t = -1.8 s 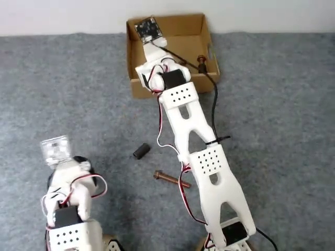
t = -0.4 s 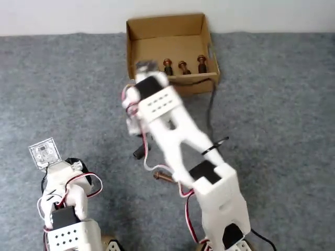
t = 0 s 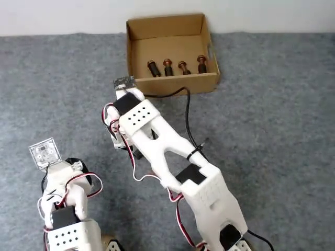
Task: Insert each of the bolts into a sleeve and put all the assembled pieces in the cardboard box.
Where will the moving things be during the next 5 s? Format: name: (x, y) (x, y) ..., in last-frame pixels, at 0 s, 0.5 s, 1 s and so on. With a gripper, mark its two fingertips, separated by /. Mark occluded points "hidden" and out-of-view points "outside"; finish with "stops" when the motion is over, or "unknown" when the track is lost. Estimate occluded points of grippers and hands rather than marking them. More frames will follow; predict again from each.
black sleeve: (141, 151) (141, 151) (143, 151) (152, 135) (159, 122) hidden hidden hidden (257, 167) stops
left gripper: (66, 161)/(71, 159) (66, 161)/(71, 159) (66, 161)/(71, 159) (66, 161)/(71, 159) (70, 160)/(75, 158) (87, 157)/(97, 155) (104, 154)/(119, 152) (124, 155)/(143, 153) (152, 170)/(170, 169) (157, 174)/(176, 174) (158, 176)/(177, 176)
right gripper: (132, 152)/(149, 146) (136, 156)/(151, 149) (138, 153)/(149, 149) (147, 137)/(158, 133) (160, 126)/(171, 124) (192, 138)/(202, 139) (223, 151)/(233, 154) (248, 161)/(259, 166) (250, 164)/(261, 169) stops

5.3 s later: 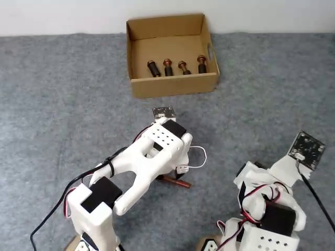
black sleeve: (258, 168) (258, 168) (258, 166) (259, 163) (260, 159) (249, 159) (232, 161) (192, 154) (164, 144) (158, 140) (158, 140)
copper bolt: (172, 179) (171, 183) (171, 184) (170, 183) (170, 182) (163, 168) (155, 144) (144, 116) (131, 109) (136, 123) (140, 129)
left gripper: (158, 178)/(177, 178) (158, 181)/(175, 181) (159, 182)/(173, 181) (160, 179)/(172, 180) (165, 178)/(173, 178) (158, 159)/(166, 159) (149, 135)/(158, 136) (134, 110)/(146, 109) (120, 106)/(133, 103) (124, 117)/(137, 115) (129, 125)/(142, 123)
right gripper: (252, 165)/(263, 170) (252, 165)/(263, 170) (252, 164)/(263, 169) (252, 161)/(264, 166) (252, 157)/(264, 163) (242, 158)/(254, 163) (225, 162)/(237, 164) (186, 156)/(198, 155) (157, 146)/(169, 140) (150, 143)/(162, 132) (149, 143)/(161, 133)

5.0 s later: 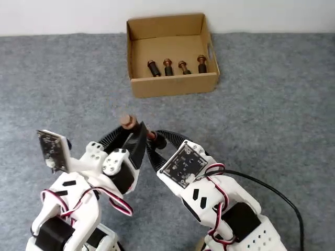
black sleeve: (158, 140) (158, 145) (165, 144) (186, 142) (210, 140) hidden hidden hidden hidden hidden (179, 75)
copper bolt: (140, 129) (157, 142) (164, 140) (185, 138) (206, 112) (192, 65) (180, 52) (177, 61) (178, 68) (178, 70) (178, 72)
bolt fully seated in sleeve: (154, 69) (154, 69) (154, 69) (154, 69) (154, 69) (154, 69) (154, 69) (154, 69) (151, 72) (146, 75) (141, 79)
left gripper: (129, 125)/(142, 123) (148, 139)/(164, 143) (140, 136)/(158, 141) (123, 139)/(136, 142) (105, 147)/(109, 146) (108, 150)/(112, 150) (108, 152)/(112, 152) stops
right gripper: (149, 143)/(161, 133) (151, 144)/(162, 134) (158, 144)/(169, 133) (178, 141)/(190, 135) (198, 116)/(212, 116) (187, 71)/(199, 69) (176, 59)/(187, 56) (173, 67)/(184, 64) (176, 72)/(188, 70) (182, 71)/(194, 69) (187, 70)/(201, 68)

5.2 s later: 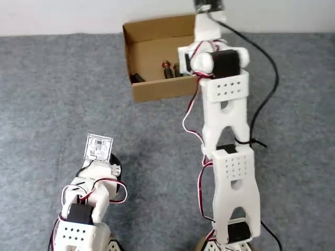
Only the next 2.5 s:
right gripper: (189, 70)/(203, 67) (218, 69)/(232, 68) (237, 101)/(250, 102) (239, 131)/(250, 132) (234, 149)/(242, 149) (229, 167)/(235, 167)

